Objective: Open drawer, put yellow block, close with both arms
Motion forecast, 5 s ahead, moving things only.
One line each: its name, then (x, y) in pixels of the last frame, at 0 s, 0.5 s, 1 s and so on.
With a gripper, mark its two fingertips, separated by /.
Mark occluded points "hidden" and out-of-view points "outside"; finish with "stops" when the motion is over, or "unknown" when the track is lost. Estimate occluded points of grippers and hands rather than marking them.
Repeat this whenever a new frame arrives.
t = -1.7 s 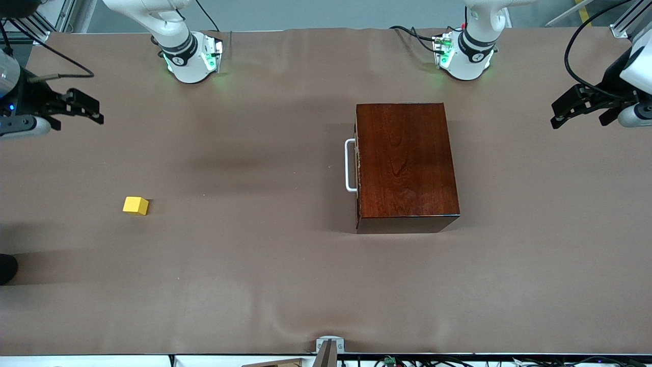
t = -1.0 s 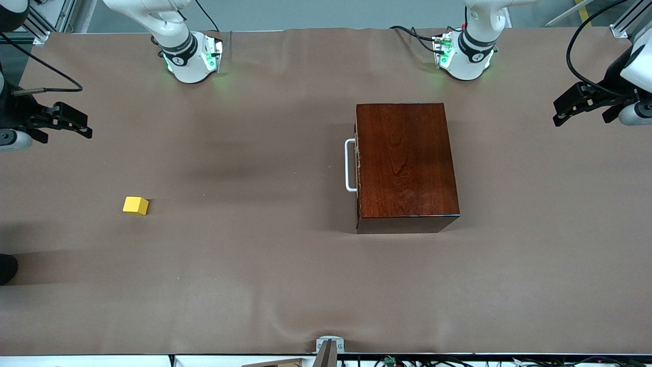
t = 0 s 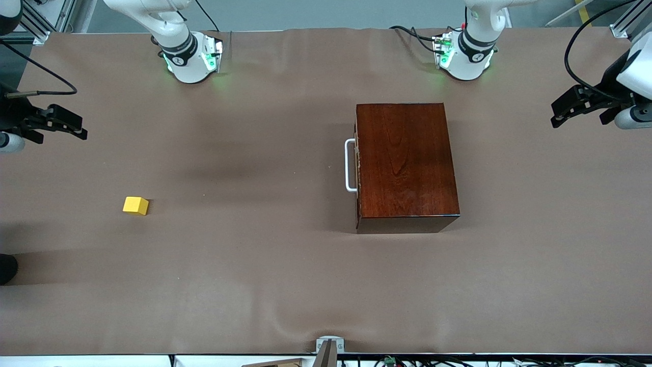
wooden drawer with white handle: (398, 168) (398, 168) (398, 168) (398, 168) (398, 168) (398, 168) (398, 168) (397, 168) (396, 168) (390, 168) (378, 168)
robot's left gripper: (555, 124)/(600, 121) (549, 126)/(593, 121) (524, 130)/(567, 127) (436, 140)/(477, 139) (349, 156)/(385, 151) (313, 163)/(343, 159) (316, 166)/(344, 161) (320, 166)/(347, 162) (322, 169)/(348, 164) (312, 171)/(339, 167) (302, 171)/(330, 167)
robot's right gripper: (44, 140)/(85, 136) (46, 141)/(86, 137) (41, 148)/(81, 145) (41, 149)/(81, 146) (53, 153)/(91, 151) (62, 161)/(98, 159) (64, 178)/(99, 177) (75, 190)/(108, 191) (85, 196)/(116, 198) (96, 202)/(126, 203) (106, 205)/(134, 207)

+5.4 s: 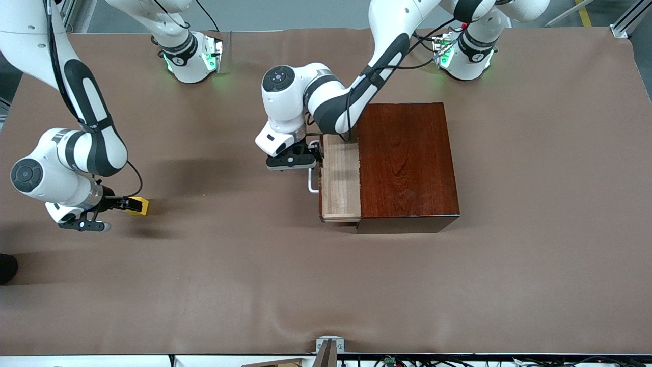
yellow block: (135, 206) (135, 206) (136, 206) (139, 203) (148, 195) (169, 185) (203, 173) (233, 163) (262, 156) (291, 151) (319, 142)
robot's left gripper: (282, 169)/(311, 167) (280, 168)/(309, 166) (270, 168)/(299, 167) (266, 167)/(296, 165) (309, 158)/(346, 151) (415, 159)/(456, 146) (487, 152)/(532, 141) (530, 140)/(574, 130) (536, 126)/(578, 120) stops
robot's right gripper: (111, 206)/(138, 208) (117, 207)/(140, 210) (124, 207)/(139, 209) (128, 204)/(143, 206) (134, 196)/(150, 199) (157, 185)/(172, 190) (189, 173)/(204, 181) (223, 161)/(235, 173) (249, 152)/(258, 167) (281, 145)/(287, 162) (313, 137)/(317, 154)

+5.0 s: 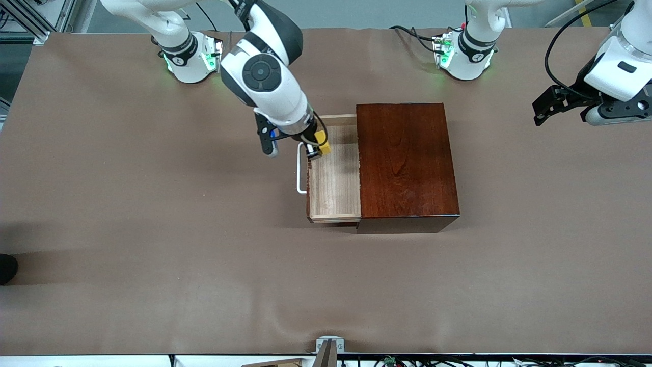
yellow block: (321, 142) (328, 148) (328, 154) stops
robot's left gripper: (538, 123)/(581, 119) (539, 123)/(582, 119) (539, 123)/(582, 119) (539, 124)/(582, 121) (537, 126)/(580, 122) (534, 126)/(577, 123) (526, 127)/(568, 126) (509, 129)/(550, 126) (486, 133)/(527, 128) (449, 140)/(487, 132) (390, 146)/(424, 133)
robot's right gripper: (314, 137)/(319, 153) (322, 141)/(326, 157) (322, 148)/(326, 163) (324, 146)/(329, 168) (318, 149)/(322, 178) (297, 161)/(301, 192) (257, 163)/(269, 193) (205, 157)/(226, 184) (154, 157)/(184, 178) (96, 152)/(132, 165) (56, 147)/(96, 152)

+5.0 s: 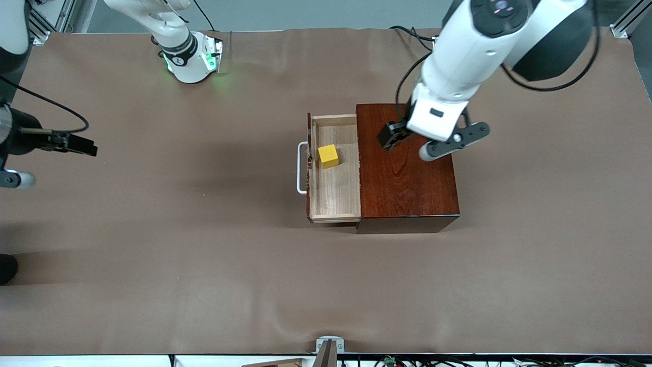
yellow block: (328, 156) (328, 156) (328, 156) (328, 156) (328, 156) (329, 156) (352, 155) hidden hidden hidden hidden
wooden drawer with white handle: (351, 168) (351, 168) (351, 168) (351, 168) (351, 168) (352, 168) (376, 168) (388, 168) (395, 168) stops
robot's left gripper: (386, 148)/(421, 134) (351, 163)/(381, 145) (308, 177)/(332, 157) (269, 179)/(289, 160) (268, 183)/(286, 165) (278, 182)/(294, 162) (300, 184)/(314, 161) (327, 185)/(337, 160) (332, 185)/(342, 159) (318, 177)/(338, 154) (362, 167)/(392, 143)
robot's right gripper: (54, 146)/(95, 151) (40, 132)/(81, 130) (43, 127)/(85, 122) stops

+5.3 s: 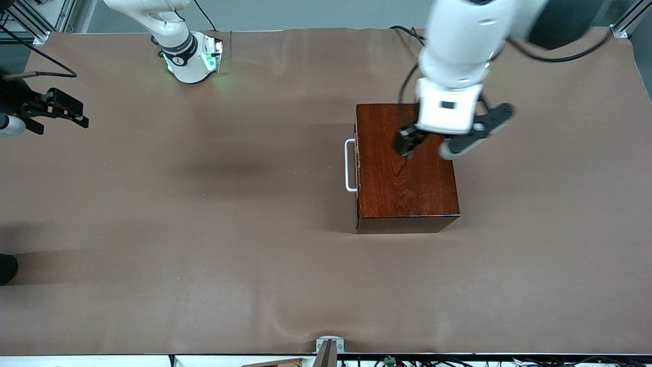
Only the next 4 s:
robot's left gripper: (405, 156)/(439, 134) (492, 139)/(530, 122) (545, 124)/(585, 113) (552, 129)/(592, 120) (554, 130)/(595, 122) (546, 128)/(588, 123) (537, 122)/(580, 119) (528, 118)/(571, 116) (539, 117)/(584, 114)

